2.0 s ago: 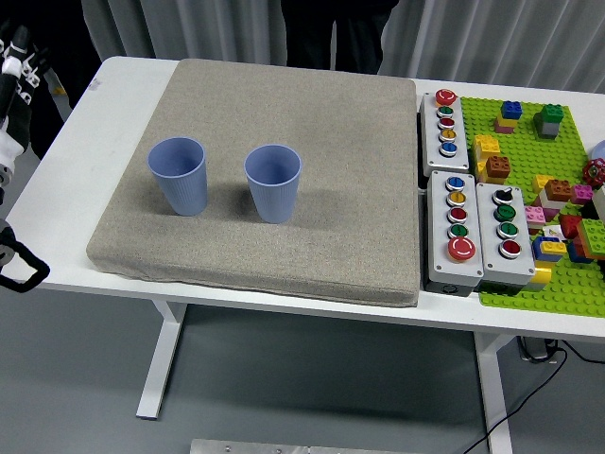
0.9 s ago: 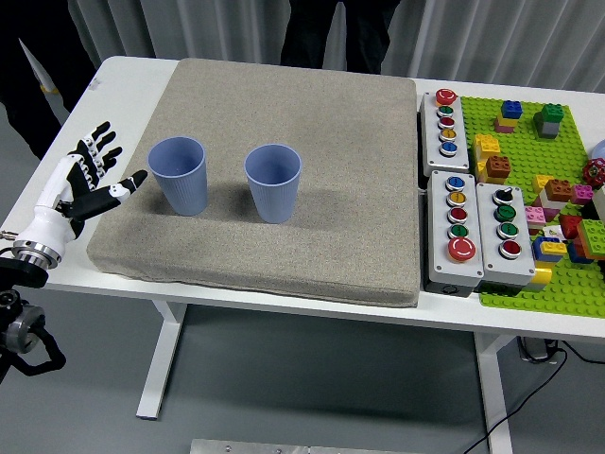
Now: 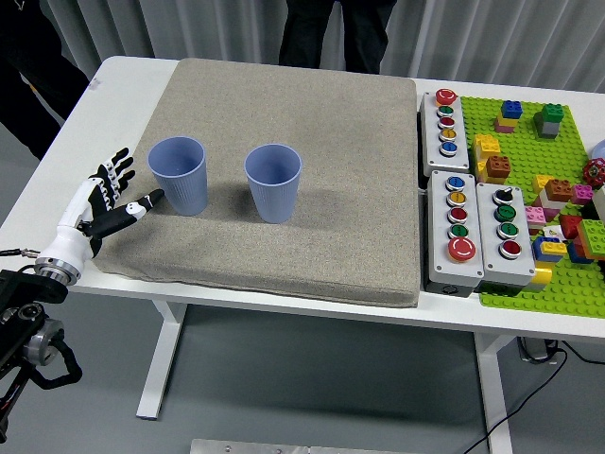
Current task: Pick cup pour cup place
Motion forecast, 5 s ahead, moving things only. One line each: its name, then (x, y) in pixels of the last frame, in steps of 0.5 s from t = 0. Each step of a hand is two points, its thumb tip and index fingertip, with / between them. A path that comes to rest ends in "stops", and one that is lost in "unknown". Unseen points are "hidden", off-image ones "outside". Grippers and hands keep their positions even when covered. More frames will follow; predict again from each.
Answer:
blue plastic cup: (180, 176) (180, 176) (180, 176) (180, 176) (180, 176) (181, 175) (181, 175) (188, 184) (185, 176) (183, 130) (208, 115)
white and black robot hand: (161, 192)/(127, 149) (180, 201)/(145, 159) (187, 196)/(152, 153) (197, 192)/(160, 154) (201, 185)/(164, 152) (206, 180)/(170, 150) (206, 180)/(170, 150) (212, 181)/(176, 154) (208, 167)/(170, 144) (213, 134)/(168, 92) (239, 140)/(205, 78)

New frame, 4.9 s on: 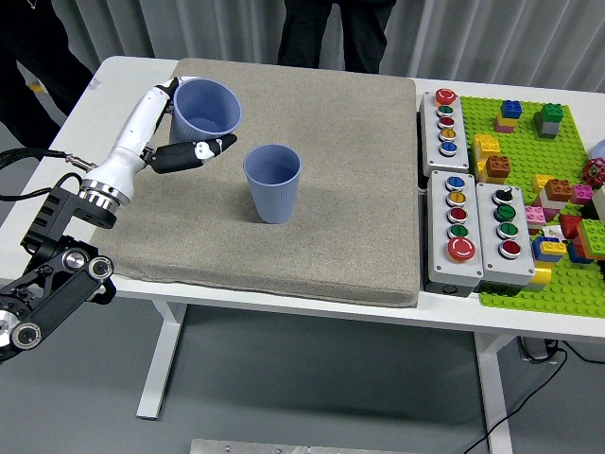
blue plastic cup: (203, 115) (223, 114) (231, 123) (236, 128) (231, 125) (233, 126) (235, 126) (237, 125) (237, 124) (230, 113) (193, 84)
white and black robot hand: (234, 138)/(195, 78) (253, 147)/(238, 80) (257, 158)/(254, 91) (258, 164)/(264, 98) (253, 161)/(259, 97) (253, 162)/(263, 98) (253, 163)/(265, 99) (255, 162)/(267, 97) (255, 161)/(268, 96) (254, 147)/(257, 80) (227, 104)/(194, 44)

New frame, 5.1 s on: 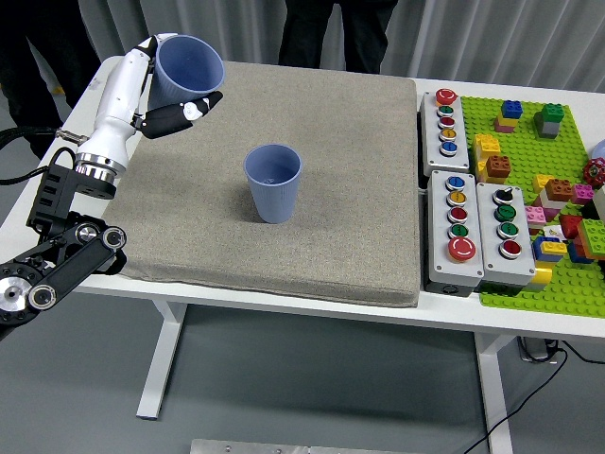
blue plastic cup: (184, 78) (163, 129) (184, 162) (185, 179) (181, 186) (185, 188) (184, 187) (179, 189) stops
white and black robot hand: (220, 95)/(179, 36) (191, 117)/(145, 98) (215, 152)/(169, 129) (216, 169)/(172, 146) (211, 176)/(166, 154) (214, 180)/(170, 157) (214, 175)/(168, 140) (206, 178)/(156, 138) (190, 181)/(141, 139) (187, 169)/(137, 128) (138, 105)/(93, 66)
human hand on the left: outside outside (330, 0)/(332, 6) (320, 6)/(321, 18) (327, 24)/(331, 43) (330, 35)/(333, 56) (327, 43)/(330, 64) (321, 43)/(324, 64) (317, 42)/(320, 63) stops
human hand on the right: outside outside outside (308, 4)/(302, 14) (314, 17)/(306, 34) (318, 26)/(310, 45) (314, 34)/(305, 52) (309, 34)/(301, 53) stops

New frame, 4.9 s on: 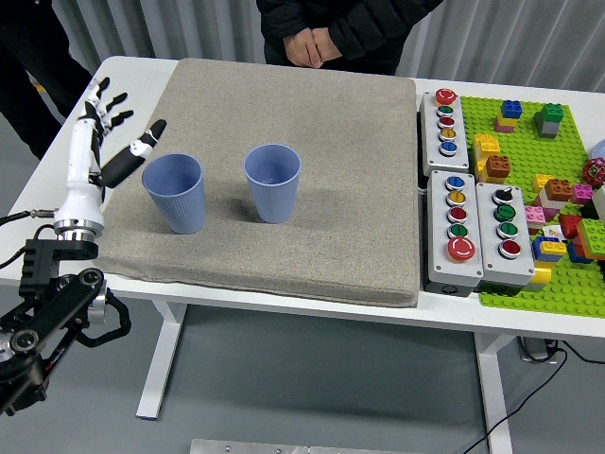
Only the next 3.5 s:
white and black robot hand: (164, 122)/(108, 79) (37, 36)/(35, 14) (3, 30)/(15, 8) (1, 35)/(16, 12) (1, 52)/(15, 25) (1, 54)/(13, 26) (1, 47)/(12, 19) (1, 48)/(9, 18)
human hand on the left: (317, 43)/(319, 64) (317, 43)/(319, 65) (317, 43)/(319, 65) (320, 43)/(323, 65) (325, 42)/(329, 63) (335, 44)/(338, 66) (340, 45)/(344, 67) (343, 45)/(347, 67)
human hand on the right: (305, 34)/(296, 53) (305, 35)/(296, 54) (305, 35)/(296, 54) (308, 34)/(300, 53) (313, 33)/(304, 52) (322, 35)/(314, 54) (328, 37)/(320, 56) (330, 37)/(322, 56)

